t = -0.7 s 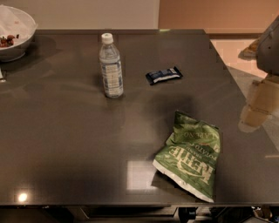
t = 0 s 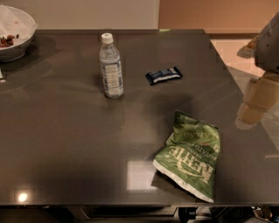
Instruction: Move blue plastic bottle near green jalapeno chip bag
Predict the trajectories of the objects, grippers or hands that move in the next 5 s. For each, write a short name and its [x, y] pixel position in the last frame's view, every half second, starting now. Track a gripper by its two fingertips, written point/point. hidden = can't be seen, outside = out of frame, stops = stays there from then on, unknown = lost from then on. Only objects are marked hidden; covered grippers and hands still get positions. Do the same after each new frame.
robot gripper: [242, 125]/[239, 54] [213, 111]/[217, 47] [184, 98]/[195, 40] [160, 85]/[175, 35] [139, 77]/[156, 32] [125, 78]/[141, 35] [117, 79]/[132, 38] [111, 78]/[124, 43] [106, 73]/[115, 50] [103, 70]/[109, 55] [110, 71]/[115, 55]

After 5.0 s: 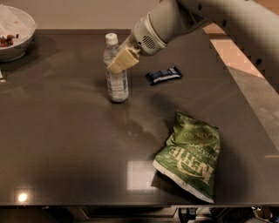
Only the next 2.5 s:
clear plastic bottle with blue label: [116, 70] [132, 75] [145, 83] [155, 94] [160, 102] [161, 100]
robot gripper: [110, 71]/[115, 55] [127, 76]/[133, 59] [141, 85]/[147, 65] [152, 95]/[158, 73] [157, 106]/[164, 83] [158, 106]/[165, 83]

